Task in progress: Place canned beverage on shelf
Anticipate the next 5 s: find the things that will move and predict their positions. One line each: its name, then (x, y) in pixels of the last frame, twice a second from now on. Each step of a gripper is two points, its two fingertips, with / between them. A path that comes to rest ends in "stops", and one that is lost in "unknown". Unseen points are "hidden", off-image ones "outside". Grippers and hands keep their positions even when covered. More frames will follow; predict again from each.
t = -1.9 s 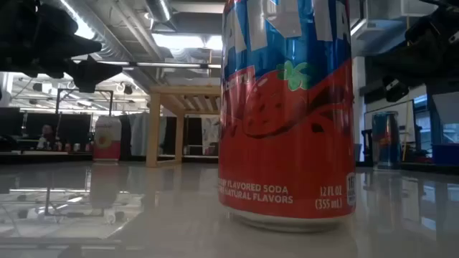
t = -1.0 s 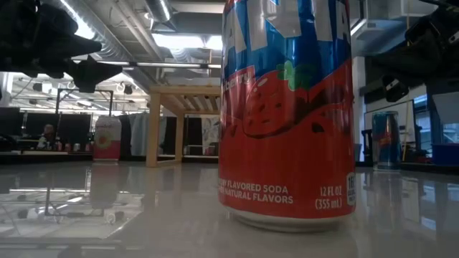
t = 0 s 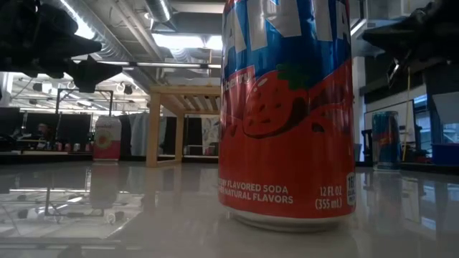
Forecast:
blue and silver Red Bull can: (386, 140) (386, 140) (386, 140) (386, 140) (386, 140) (386, 140) (386, 140) (386, 140) (386, 140) (383, 140) (381, 155)
robot's left gripper: (122, 70)/(102, 49) (121, 26)/outside (115, 17)/outside (114, 14)/outside (115, 22)/outside (115, 23)/outside (116, 25)/outside (123, 26)/outside (140, 14)/outside stops
robot's right gripper: (362, 28)/(361, 29) (357, 20)/(357, 21) (366, 3)/(366, 4) (362, 24)/(374, 31) (365, 66)/(384, 68) (377, 84)/(400, 83) (382, 100)/(405, 97) (381, 103)/(404, 101) (376, 103)/(400, 102) (373, 107)/(396, 104) (370, 111)/(393, 109)

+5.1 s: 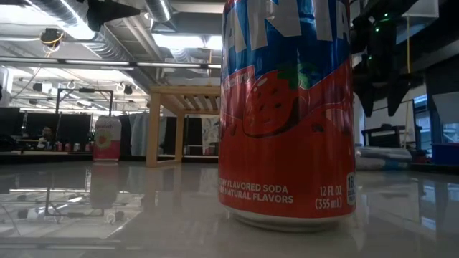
blue and silver Red Bull can: (380, 158) (381, 159) (384, 159) (388, 159) (387, 156) (375, 133) (364, 99) hidden hidden hidden hidden
robot's left gripper: (142, 13)/outside (142, 14)/outside (142, 14)/outside (142, 13)/outside (142, 13)/outside (142, 14)/outside (142, 13)/outside (158, 10)/outside outside outside outside
robot's right gripper: (370, 109)/(392, 108) (375, 115)/(384, 114) (381, 136)/(383, 136) (388, 152)/(385, 150) (386, 157)/(384, 155) (371, 128)/(372, 126) (358, 82)/(365, 81) (322, 23)/(328, 31) outside outside outside

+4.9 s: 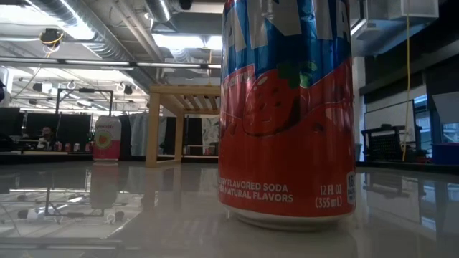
blue and silver Red Bull can: hidden hidden hidden (205, 11) (205, 11) (207, 16) (214, 2) hidden hidden hidden hidden
robot's left gripper: outside outside outside (209, 17)/(218, 3) (211, 18)/(219, 5) (215, 22)/(223, 10) (210, 7)/outside outside outside outside outside
robot's right gripper: outside outside outside outside outside outside outside outside (298, 15)/(295, 27) (295, 27)/(290, 36) (298, 39)/(293, 47)

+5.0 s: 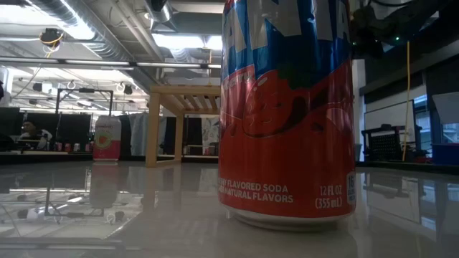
robot's left gripper: outside outside outside outside (196, 2)/outside (189, 83)/(191, 68) (180, 115)/(182, 104) (204, 129)/(208, 118) (217, 125)/(219, 113) (225, 129)/(225, 114) (203, 103)/(198, 84)
robot's right gripper: (298, 39)/(293, 47) (297, 41)/(292, 50) (298, 34)/(292, 46) outside/(286, 5) outside outside/(282, 24) (286, 65)/(286, 86) (269, 119)/(275, 126) (238, 119)/(244, 125) (226, 128)/(234, 132) (235, 79)/(239, 88)

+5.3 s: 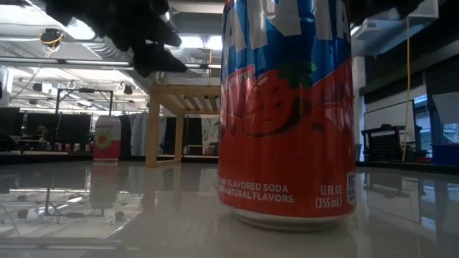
robot's right gripper: (268, 18)/(269, 35) (308, 41)/(313, 49) (305, 54)/(310, 60) (300, 58)/(306, 64) (300, 58)/(308, 65) (302, 53)/(309, 60) (303, 57)/(311, 64) (299, 60)/(307, 67) (300, 61)/(308, 70) (299, 54)/(309, 64) (298, 23)/(307, 36)

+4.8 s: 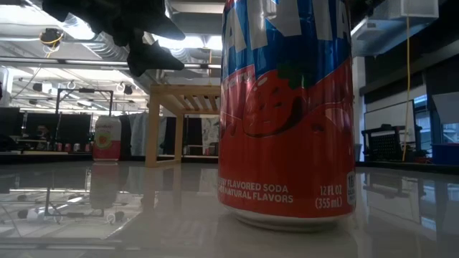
robot's left gripper: (183, 67)/(183, 41) (187, 59)/(188, 29) (166, 4)/outside (56, 13)/outside (82, 6)/outside (95, 14)/outside (100, 15)/outside stops
robot's right gripper: (297, 35)/(307, 47) outside/(303, 8) outside outside outside (436, 3)/(447, 28) outside outside outside outside (438, 67)/(435, 84)

